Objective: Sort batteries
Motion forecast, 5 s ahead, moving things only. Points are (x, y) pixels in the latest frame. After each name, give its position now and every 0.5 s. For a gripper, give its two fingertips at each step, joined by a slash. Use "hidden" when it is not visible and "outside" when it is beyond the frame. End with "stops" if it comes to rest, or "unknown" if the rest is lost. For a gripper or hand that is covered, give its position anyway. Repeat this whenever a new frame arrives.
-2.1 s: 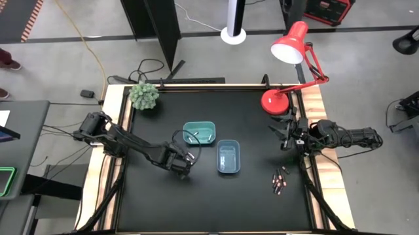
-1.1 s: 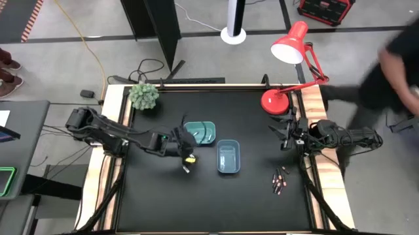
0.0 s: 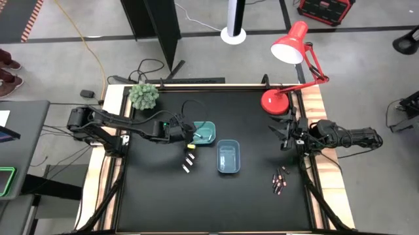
silver battery: (186, 168) (186, 168) hidden hidden hidden hidden hidden (197, 170) (204, 176) (205, 168) (201, 149)
left gripper: (194, 138)/(196, 131) (184, 164)/(189, 157) (182, 172)/(189, 166) (182, 172)/(189, 166) (183, 171)/(188, 167) (184, 170)/(187, 167) (186, 170)/(189, 167) (196, 172)/(198, 168) (203, 178)/(205, 174) (203, 169)/(205, 165) (200, 151)/(201, 146)

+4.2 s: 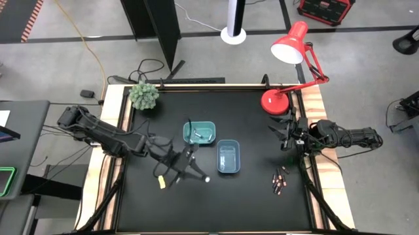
silver battery: (207, 179) (203, 160) (199, 141) (197, 130) stops
left gripper: (206, 180)/(208, 177) (202, 162)/(203, 158) (198, 144)/(199, 138) (195, 134)/(195, 127) (192, 138)/(192, 128) (189, 140)/(188, 130) stops
right gripper: (268, 126)/(270, 117) (268, 127)/(270, 118) (267, 128)/(269, 119) (267, 136)/(270, 127) (268, 155)/(272, 146) (276, 173)/(276, 164) (278, 179)/(278, 171) (278, 179)/(278, 171) stops

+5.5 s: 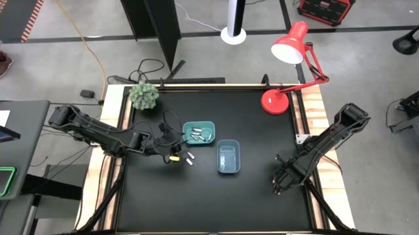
black and copper battery: hidden hidden hidden hidden hidden hidden (287, 196) (292, 199) (294, 202) (295, 202) hidden
black and copper battery: (280, 190) hidden hidden hidden hidden hidden (292, 200) (298, 204) stops
right gripper: (278, 179)/(282, 174) (278, 179)/(281, 174) (278, 180)/(281, 175) (277, 180)/(280, 176) (276, 180)/(279, 176) (275, 179)/(278, 176) (267, 178)/(269, 175) (249, 171)/(250, 167) (232, 161)/(232, 157) (241, 167)/(241, 160) (271, 180)/(272, 173)

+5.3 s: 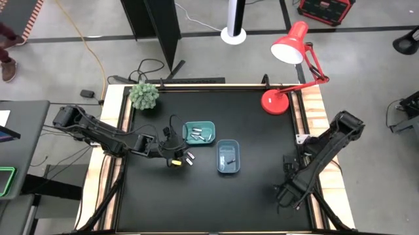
black and copper battery: hidden hidden hidden hidden hidden hidden hidden (241, 168) (231, 165) (228, 157) hidden
right gripper: (289, 188)/(290, 181) (289, 188)/(291, 181) (289, 178)/(289, 171) (292, 175)/(289, 169) (289, 173)/(287, 169) (272, 172)/(271, 168) (256, 170)/(255, 167) (240, 170)/(239, 167) (230, 167)/(229, 163) (227, 159)/(227, 155) (231, 162)/(231, 154)

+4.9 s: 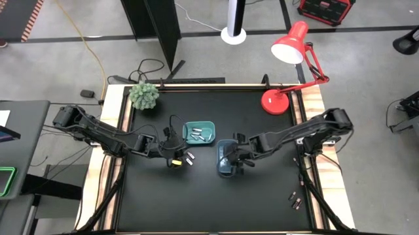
right gripper: (230, 163)/(230, 155) (238, 161)/(238, 153) (263, 177)/(262, 168) (284, 200)/(283, 194) (293, 204)/(289, 196) (293, 202)/(290, 195) (294, 201)/(290, 194) (294, 199)/(290, 194) (293, 197)/(291, 194) (293, 197)/(291, 194) (288, 198)/(285, 195)

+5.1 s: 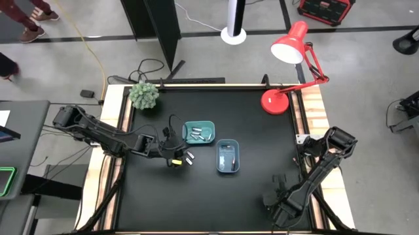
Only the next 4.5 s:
black and copper battery: hidden hidden hidden (246, 189) (237, 172) (230, 158) (226, 154) (225, 151) stops
left gripper: (188, 148)/(186, 140) (188, 148)/(186, 140) (188, 148)/(186, 140) (188, 148)/(186, 140) (188, 148)/(186, 141) (188, 150)/(186, 142) (187, 154)/(186, 146) (185, 161)/(188, 154) stops
right gripper: (287, 198)/(284, 195) (272, 202)/(271, 198) (256, 197)/(255, 194) (245, 190)/(245, 187) (237, 174)/(237, 170) (229, 160)/(230, 156) (229, 159)/(230, 152) (229, 165)/(229, 157) (227, 170)/(227, 161) (227, 170)/(227, 161)

